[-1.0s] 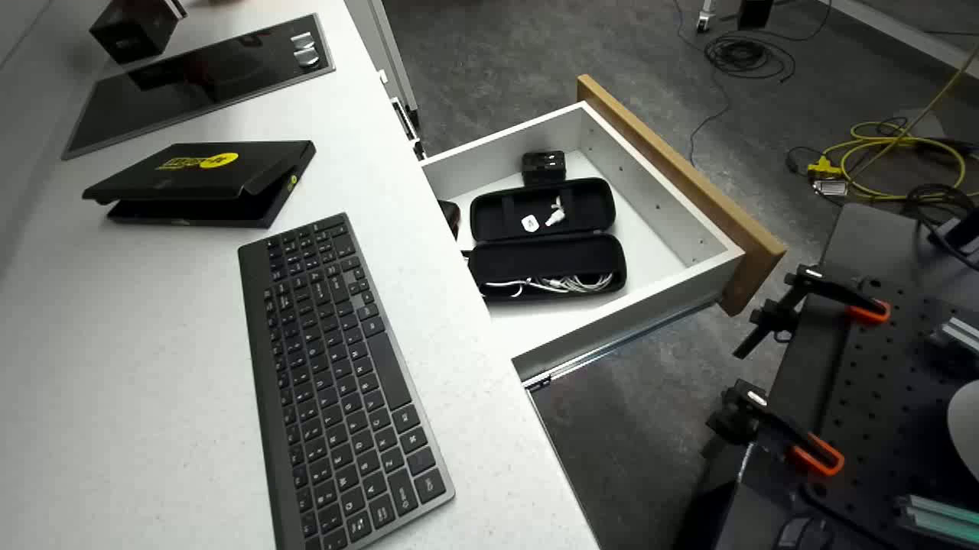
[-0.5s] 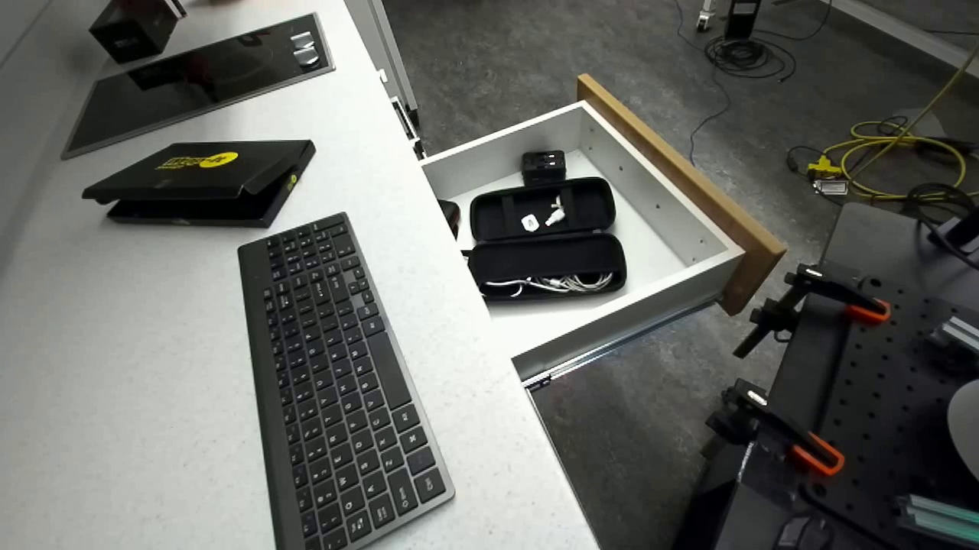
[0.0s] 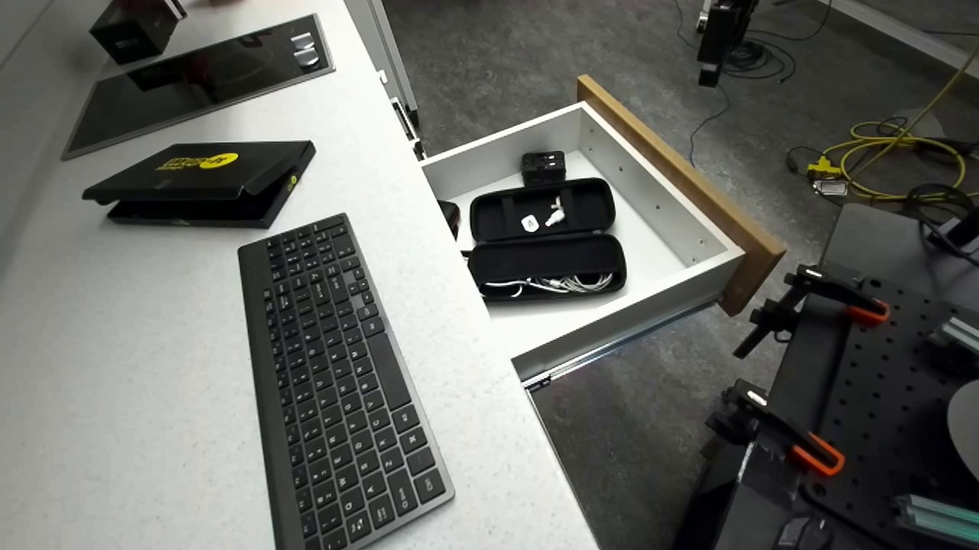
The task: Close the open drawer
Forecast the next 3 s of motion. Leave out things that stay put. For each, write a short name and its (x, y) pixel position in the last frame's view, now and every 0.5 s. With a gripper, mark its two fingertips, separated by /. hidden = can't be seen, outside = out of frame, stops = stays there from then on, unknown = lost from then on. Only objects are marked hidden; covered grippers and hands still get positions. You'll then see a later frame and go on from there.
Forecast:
white drawer with wooden front: (578, 232) (578, 232) (575, 234) (569, 237) (541, 248) (480, 273) (456, 282)
black zip case with cables: (546, 240) (546, 240) (543, 241) (538, 243) (509, 254) (444, 278) (419, 287)
black power adapter: (543, 167) (543, 167) (541, 168) (536, 170) (512, 180) (456, 201) (436, 209)
robot gripper: (705, 84)/(713, 81) (696, 97)/(703, 95) (678, 113)/(689, 112) (653, 133)/(670, 133) (615, 157)/(638, 155) (558, 188)/(584, 181) (533, 200)/(558, 195)

